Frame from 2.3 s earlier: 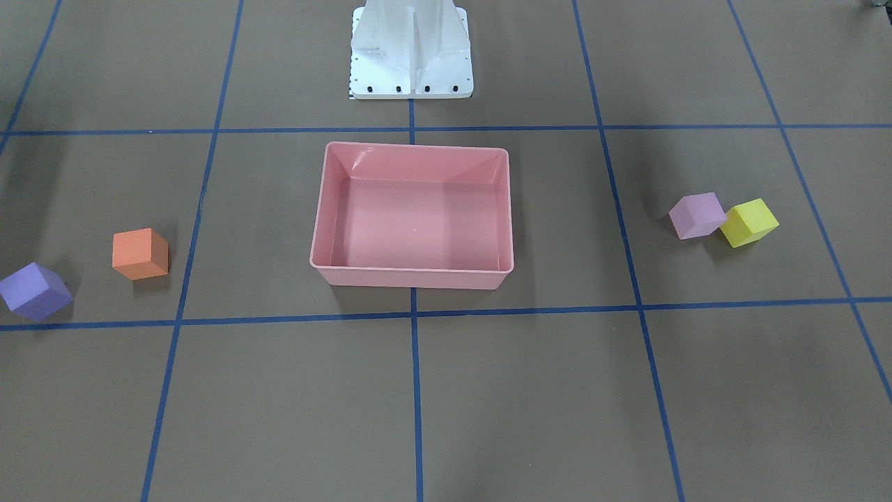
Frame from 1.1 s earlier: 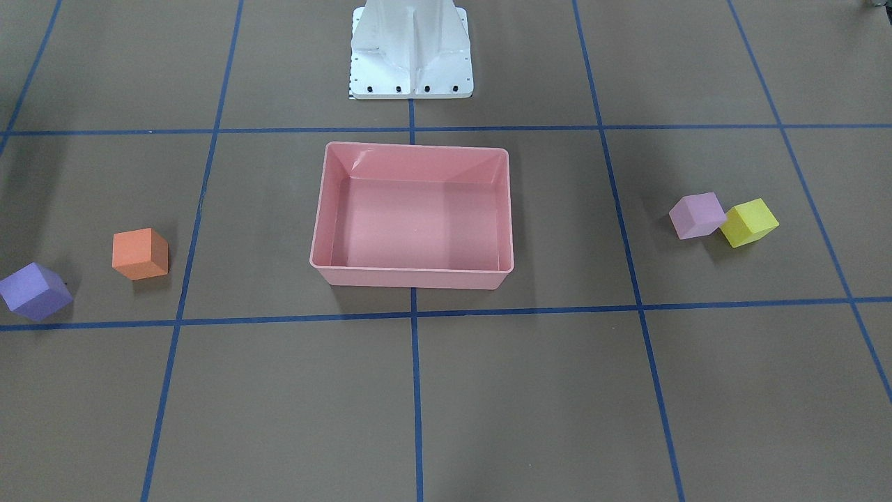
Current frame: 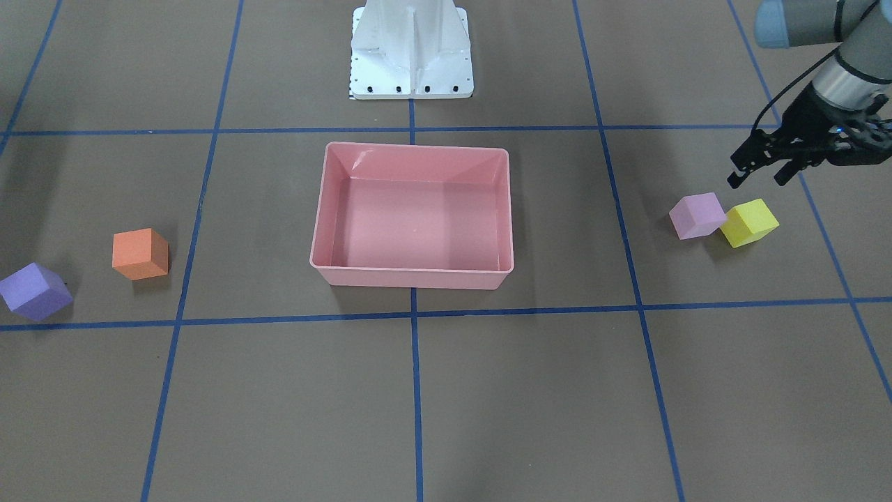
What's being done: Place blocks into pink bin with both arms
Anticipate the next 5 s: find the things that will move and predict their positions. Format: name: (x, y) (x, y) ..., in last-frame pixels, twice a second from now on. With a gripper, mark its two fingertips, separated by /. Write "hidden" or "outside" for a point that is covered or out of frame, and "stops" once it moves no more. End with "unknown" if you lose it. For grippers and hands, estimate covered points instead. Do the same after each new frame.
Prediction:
light pink block: (697, 216) (697, 216) (697, 216) (697, 216) (697, 216) (697, 216) (697, 216) (701, 218) (708, 220) (729, 221) (729, 216)
robot's left gripper: (779, 184)/(735, 185) (718, 185)/(675, 190) (711, 184)/(669, 190) (711, 188)/(670, 194) (708, 196)/(666, 202) (709, 197)/(668, 204) (713, 200)/(671, 207) (711, 208)/(669, 214) (711, 216)/(675, 222) (744, 221)/(715, 226) (754, 216)/(724, 221)

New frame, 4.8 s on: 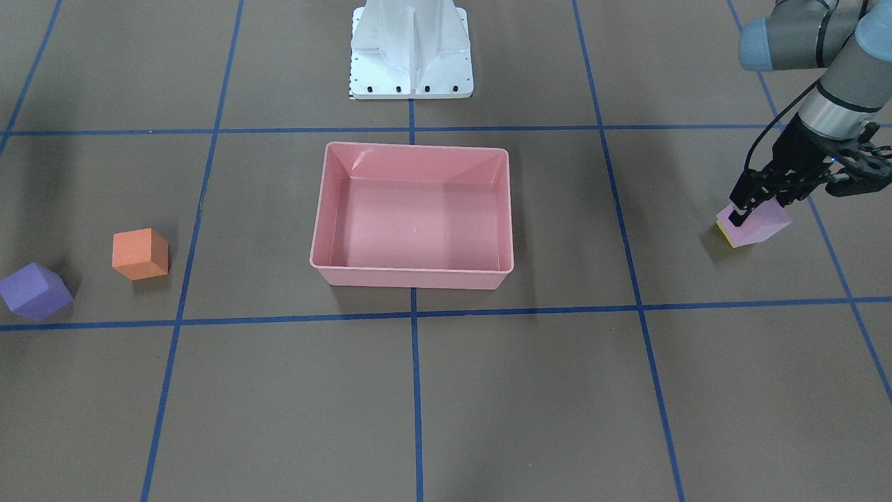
light pink block: (754, 220) (680, 208) (613, 199) (564, 196) (517, 194) (509, 193) (501, 193) (473, 194) (425, 197) (411, 198) (398, 198)
orange block: (141, 254) (141, 254) (141, 254) (141, 254) (141, 254) (141, 254) (141, 254) (139, 255) (140, 256) (212, 235) (283, 214)
robot's left gripper: (761, 219)/(732, 224) (723, 206)/(690, 214) (601, 191)/(567, 200) (539, 187)/(504, 197) (530, 192)/(495, 202) (526, 194)/(491, 204) (524, 194)/(488, 204) (479, 185)/(445, 195) (448, 170)/(408, 181) (482, 166)/(428, 175) (616, 187)/(557, 191)
robot's right gripper: outside outside (98, 228)/(43, 240) (166, 234)/(114, 247) (163, 242)/(111, 254) (156, 244)/(103, 258) (168, 247)/(117, 261) (168, 250)/(121, 263) (155, 256)/(121, 265) (136, 258)/(100, 266) (236, 227)/(198, 236)

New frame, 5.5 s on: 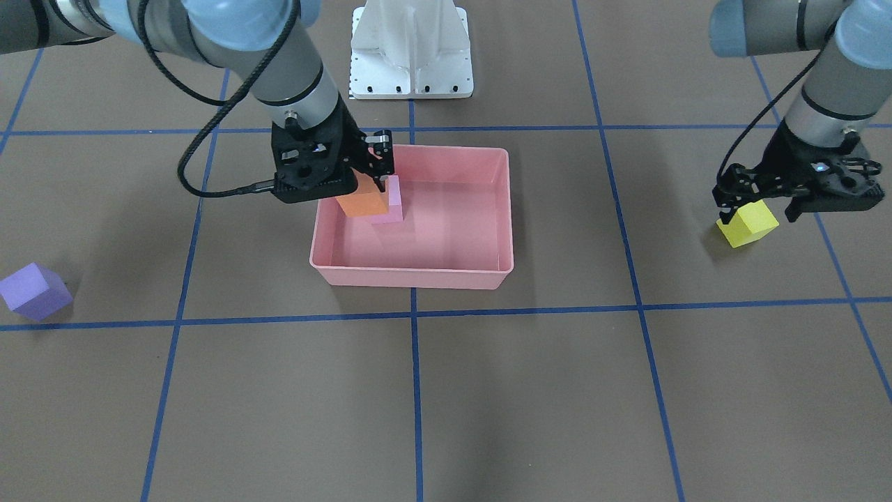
yellow block: (748, 222) (748, 222) (748, 222) (748, 222) (749, 221) (751, 211) (753, 200) (711, 187) (620, 173) (529, 159) (470, 158)
orange block: (361, 191) (388, 197) (414, 202) (432, 212) (439, 227) stops
robot's left gripper: (780, 219)/(719, 220) (843, 227)/(787, 234) (827, 239)/(781, 250) (784, 230)/(742, 241) (780, 222)/(738, 233) (770, 216)/(730, 225) (769, 206)/(742, 211) (756, 175)/(726, 182) (654, 163)/(625, 170) (503, 143)/(473, 151) (485, 141)/(448, 149)
robot's right gripper: (381, 188)/(344, 194) (444, 191)/(409, 197) (451, 203)/(418, 208) (452, 206)/(418, 211) (467, 201)/(415, 208) (465, 205)/(412, 211) (425, 230)/(367, 235) (266, 260)/(203, 270) (129, 263)/(63, 284) (75, 254)/(10, 279) (35, 258)/outside

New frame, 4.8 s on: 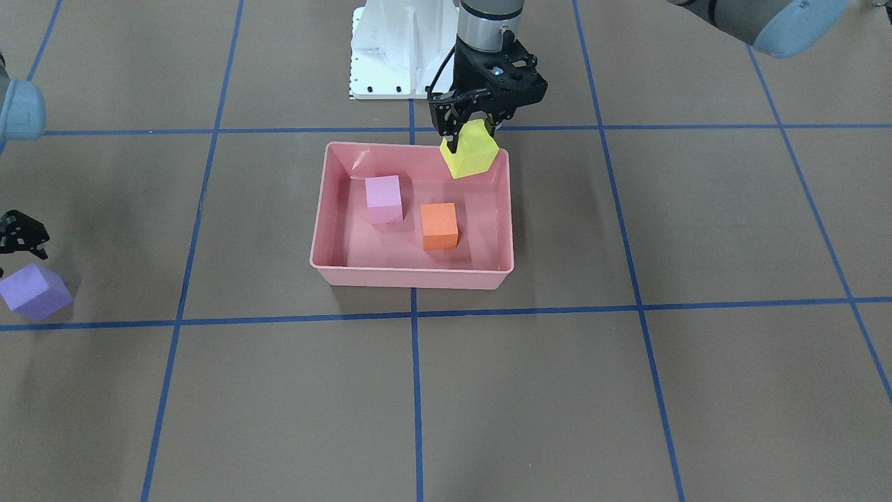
yellow block: (468, 149) (472, 174) (476, 198) stops
purple block: (35, 291) (36, 291) (37, 291) (35, 294) (35, 295) (38, 294) (50, 287) (81, 269) (163, 238) (277, 199) (352, 184)
robot's left gripper: (484, 143)/(454, 151) (486, 135)/(437, 146) (487, 135)/(437, 146) (489, 136)/(439, 147) (488, 135)/(438, 146) (488, 135)/(438, 146) (489, 133)/(439, 143) (542, 134)/(486, 141) (677, 159)/(614, 165) (800, 168)/(730, 166) (824, 170)/(754, 168)
robot's right gripper: (46, 256)/outside (31, 266)/outside (47, 275)/outside (57, 273)/(7, 306) (58, 272)/(9, 304) (71, 272)/(25, 301) (44, 285)/(9, 305) (44, 273)/(0, 291) (270, 208)/(231, 214) (375, 165)/(341, 169) (361, 169)/(308, 174)

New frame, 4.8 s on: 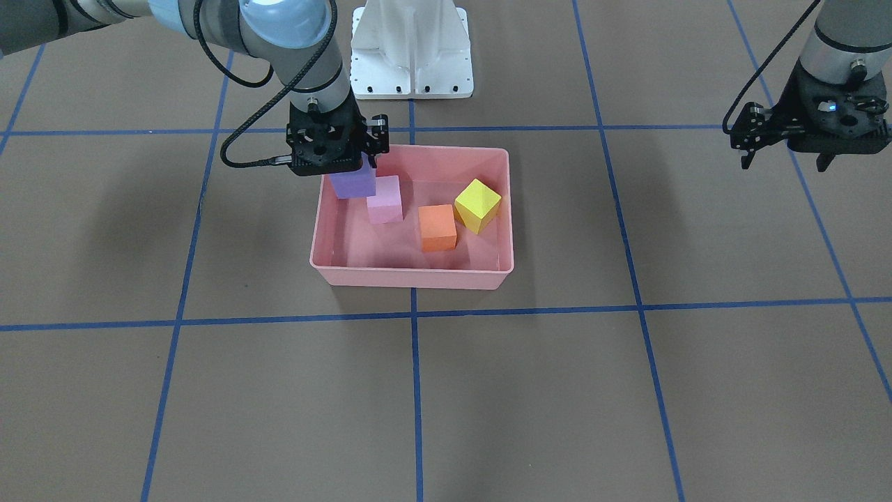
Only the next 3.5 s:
purple block: (351, 173) (353, 205) (354, 227) stops
robot's left gripper: (816, 168)/(746, 166) (856, 181)/(783, 180) outside/(878, 195) outside outside outside outside outside
robot's right gripper: (373, 163)/(334, 167) (318, 187)/(258, 186) (135, 192)/(59, 195) outside outside outside outside outside

